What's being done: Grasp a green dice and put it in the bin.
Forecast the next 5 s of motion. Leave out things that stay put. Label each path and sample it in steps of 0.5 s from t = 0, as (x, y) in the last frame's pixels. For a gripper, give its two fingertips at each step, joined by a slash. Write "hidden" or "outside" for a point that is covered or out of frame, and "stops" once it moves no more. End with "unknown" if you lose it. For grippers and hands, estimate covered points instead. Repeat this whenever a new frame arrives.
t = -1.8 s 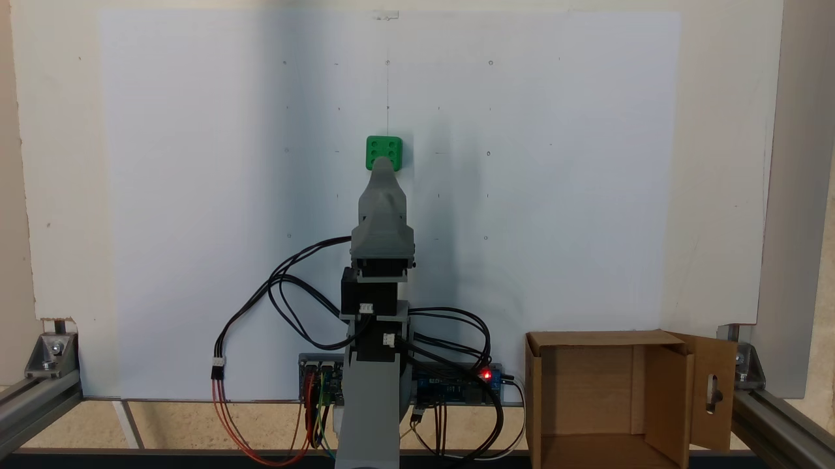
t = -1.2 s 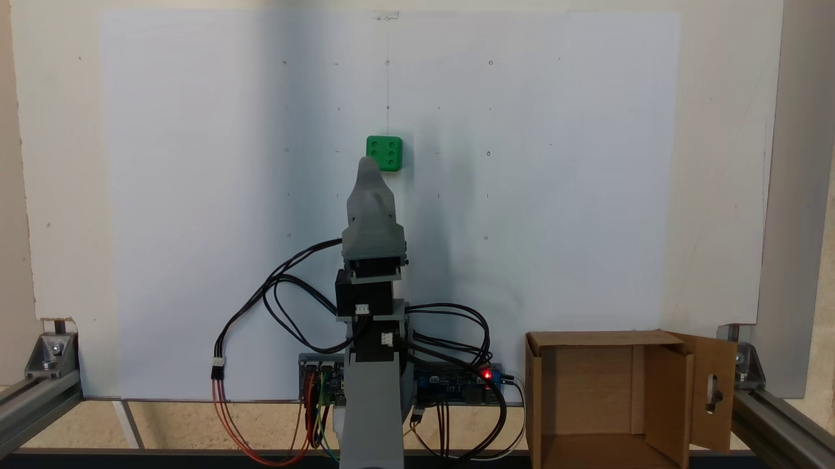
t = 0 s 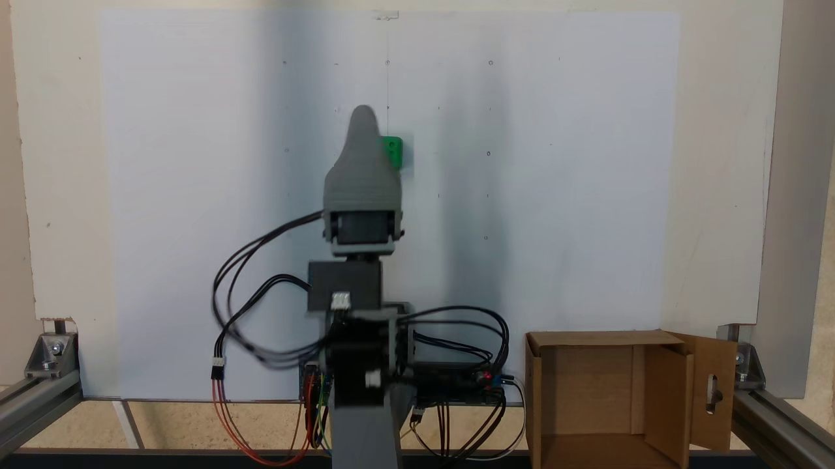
green dice: (384, 154) hidden hidden hidden hidden hidden hidden hidden hidden hidden (438, 179)
gripper: (350, 135)/(353, 128) (369, 86)/(368, 139) (388, 92)/(382, 152) (384, 90)/(379, 149) (379, 87)/(376, 142) (377, 85)/(375, 139) (382, 76)/(379, 129) (391, 80)/(387, 131) (391, 86)/(387, 131) (391, 102)/(389, 126) (398, 110)/(397, 131)

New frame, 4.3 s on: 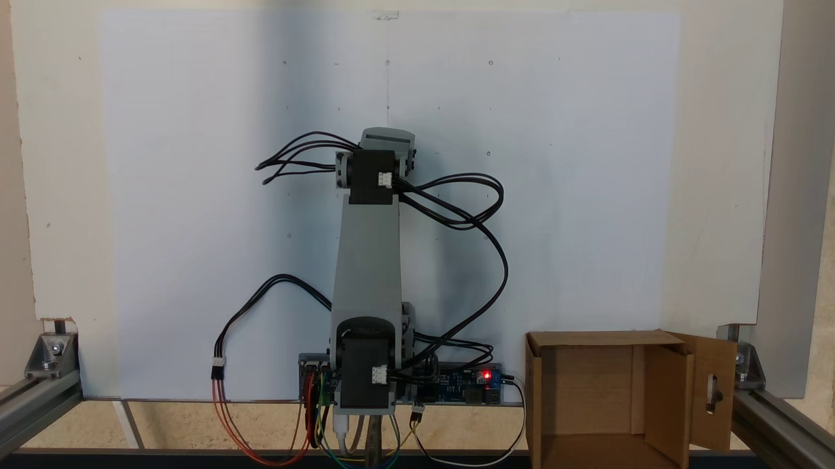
green dice: hidden (380, 155) (526, 214) (635, 413) (614, 403) (603, 385) (596, 375) stops
gripper: (391, 105)/(389, 129) (382, 99)/(381, 122) (587, 196)/(573, 209) (730, 458)/(696, 453) (692, 436)/(663, 434) (744, 467)/(693, 460) (820, 287)/(741, 274) (384, 102)/(387, 134) (390, 127)/(392, 153) (385, 149)/(390, 143) (381, 215)/(387, 187)

